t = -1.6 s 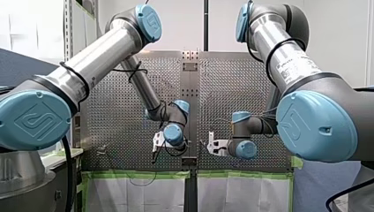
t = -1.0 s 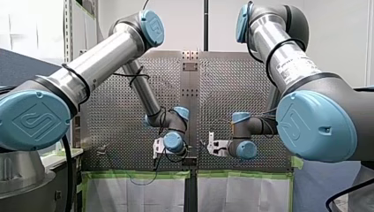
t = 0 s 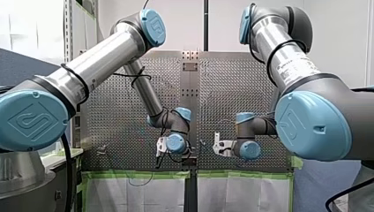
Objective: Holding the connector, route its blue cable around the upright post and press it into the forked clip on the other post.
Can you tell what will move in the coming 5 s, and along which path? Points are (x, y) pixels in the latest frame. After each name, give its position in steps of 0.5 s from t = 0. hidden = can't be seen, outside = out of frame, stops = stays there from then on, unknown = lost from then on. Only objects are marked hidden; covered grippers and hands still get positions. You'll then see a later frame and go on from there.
thin blue cable with connector: (158, 167) (162, 173) (163, 178) (164, 178) (164, 178) (166, 178) stops
robot's left gripper: (186, 148) (189, 148) (191, 152) (190, 153) (189, 150) (191, 147) (193, 148) (193, 152) (192, 150) (192, 149) (190, 147)
robot's right gripper: (226, 147) (231, 148) (234, 150) (236, 150) (236, 156) (237, 151) (237, 146) (237, 146) (238, 145) (239, 144) (242, 143)

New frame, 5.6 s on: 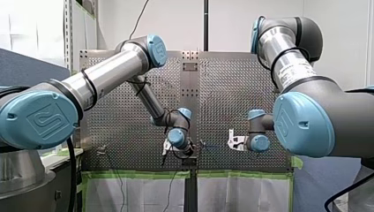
robot's left gripper: (191, 151) (195, 148) (198, 152) (199, 151) (194, 153) (193, 149) (196, 157) (193, 154) (195, 157) (180, 160) (175, 156)

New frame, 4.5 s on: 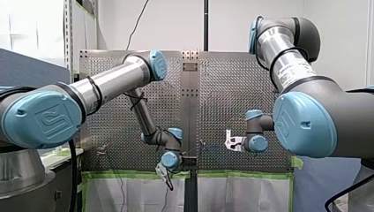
thin blue cable with connector: (166, 177) (164, 176) (162, 175) (160, 172) (162, 165) (162, 157) (162, 150) (161, 143) (161, 137) (160, 131) (158, 126)
robot's left gripper: (180, 160) (175, 156) (172, 146) (171, 138) (169, 117) (168, 96) (168, 83) (165, 75) (160, 67) (153, 58) (147, 52)

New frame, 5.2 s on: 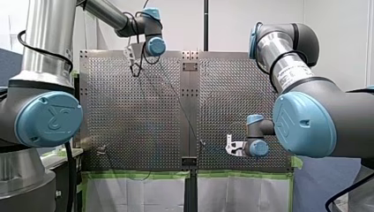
thin blue cable with connector: (158, 124) (155, 120) stops
robot's left gripper: (146, 50) (137, 49) (128, 46) (124, 52) (126, 58) (124, 63) (121, 70) (125, 76) (128, 76) (131, 80) (128, 82)

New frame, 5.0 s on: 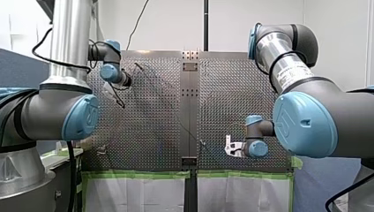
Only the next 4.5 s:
robot's left gripper: (128, 82) (123, 76) (130, 79) (136, 99) (139, 119) (145, 140) (151, 152) (168, 155) (168, 154) (166, 146)
robot's right gripper: (238, 150) (238, 150) (237, 150) (237, 149) (237, 149) (237, 149) (236, 150) (239, 150) (244, 142) (246, 131)

